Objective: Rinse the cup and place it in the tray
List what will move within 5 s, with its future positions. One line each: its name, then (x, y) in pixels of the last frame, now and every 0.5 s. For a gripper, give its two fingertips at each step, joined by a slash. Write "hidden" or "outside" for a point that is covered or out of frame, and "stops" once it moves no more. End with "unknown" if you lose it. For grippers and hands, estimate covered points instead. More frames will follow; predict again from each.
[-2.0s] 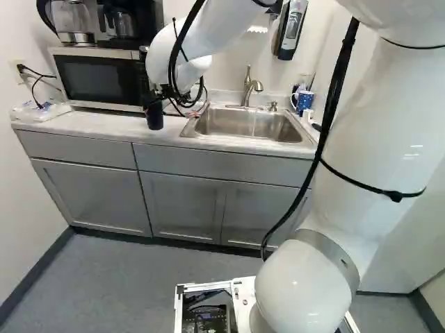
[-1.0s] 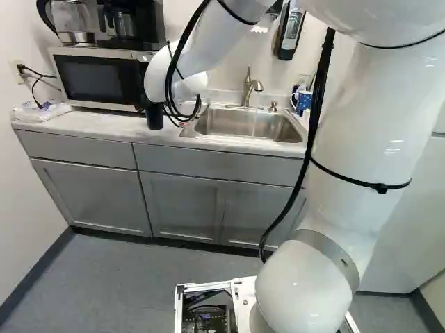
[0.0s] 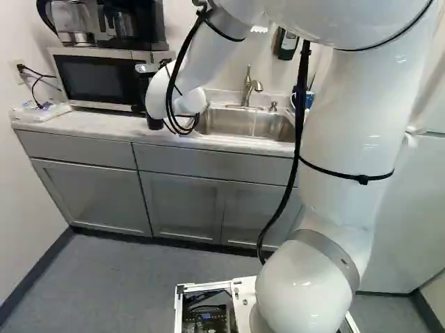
dark cup: (154, 114) (154, 114) (154, 114) (154, 113) (154, 113) (161, 108) (172, 100) (183, 92) (197, 87) (209, 83) (220, 83)
robot gripper: (135, 108)/(170, 109) (135, 110)/(170, 110) (135, 112)/(170, 112) (138, 111)/(168, 112) (142, 111)/(165, 111) (150, 105)/(171, 106) (161, 97)/(182, 98) (173, 90)/(194, 90) (186, 84)/(207, 85) (198, 79)/(220, 80) (209, 79)/(231, 80)

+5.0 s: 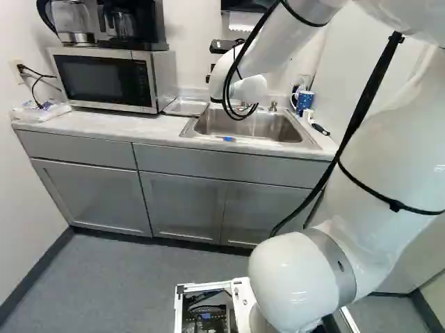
dark cup: (220, 83) (229, 88) (236, 92) hidden hidden hidden hidden hidden hidden hidden hidden
robot gripper: (209, 79)/(231, 80) (219, 84)/(240, 86) (228, 90)/(248, 91) (232, 96)/(252, 98) (234, 102)/(254, 104) (238, 108)/(258, 110) (242, 112)/(261, 113) stops

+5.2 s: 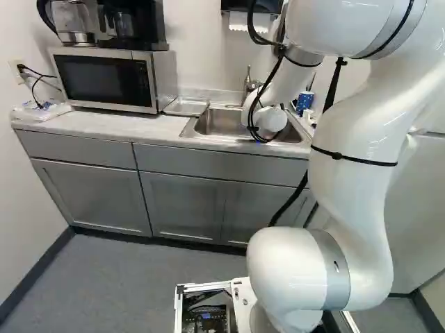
robot gripper: (244, 112)/(263, 114) (244, 112)/(263, 114) (244, 112)/(263, 114) (244, 112)/(263, 114) (244, 112)/(263, 114) (244, 112)/(263, 114) (244, 112)/(263, 114) (244, 112)/(262, 114) (242, 112)/(261, 114) (234, 112)/(253, 114) (226, 109)/(245, 110)

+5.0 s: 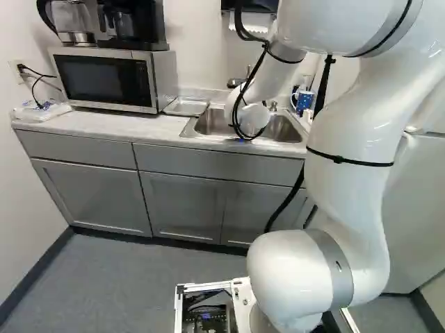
robot gripper: (226, 109)/(245, 110) (223, 102)/(242, 104) (220, 96)/(240, 98) (217, 91)/(237, 92) (216, 88)/(236, 91) (217, 85)/(235, 93) (219, 82)/(233, 95) (221, 81)/(231, 96) (223, 80)/(229, 97) (225, 78)/(227, 98) (228, 79)/(225, 98)

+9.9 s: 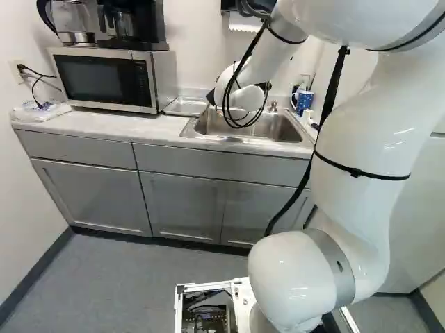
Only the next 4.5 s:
dark cup: (222, 92) (224, 92) (224, 92) (223, 92) (222, 90) (215, 83) (205, 82) (197, 85) (192, 90) (191, 94)
robot gripper: (220, 80)/(232, 96) (218, 83)/(234, 94) (217, 84)/(234, 92) (216, 86)/(234, 90) (213, 86)/(233, 87) (206, 79)/(225, 81) (196, 78)/(214, 80) (188, 82)/(206, 83) (183, 87)/(201, 88) (182, 91)/(200, 93)

